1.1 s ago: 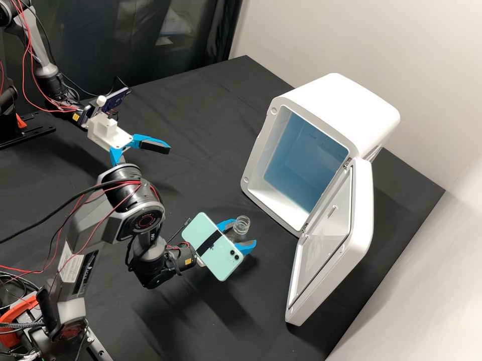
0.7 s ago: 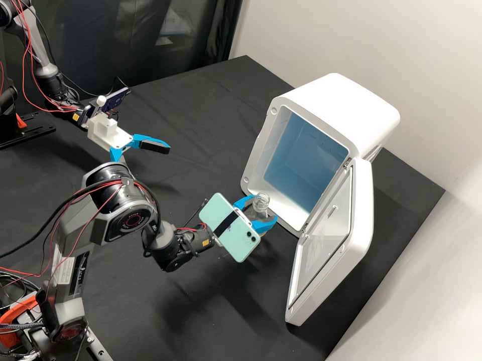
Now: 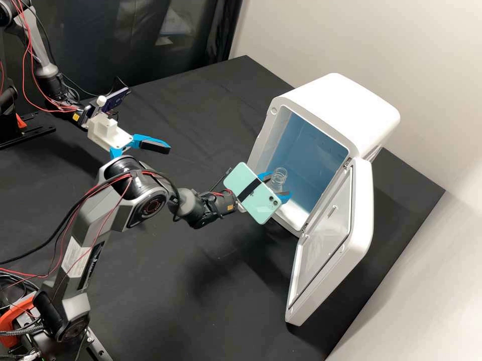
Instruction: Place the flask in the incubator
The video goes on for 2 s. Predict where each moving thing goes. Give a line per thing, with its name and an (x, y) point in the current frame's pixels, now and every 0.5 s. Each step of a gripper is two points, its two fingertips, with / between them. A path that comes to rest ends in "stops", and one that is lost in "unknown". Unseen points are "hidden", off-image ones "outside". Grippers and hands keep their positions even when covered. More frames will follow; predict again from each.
clear glass flask: (275, 187) (287, 182) (295, 179) stops
robot's right gripper: (291, 200)/(274, 178) (308, 194)/(292, 173) (309, 192)/(294, 172) (310, 198)/(287, 169) (307, 203)/(284, 175)

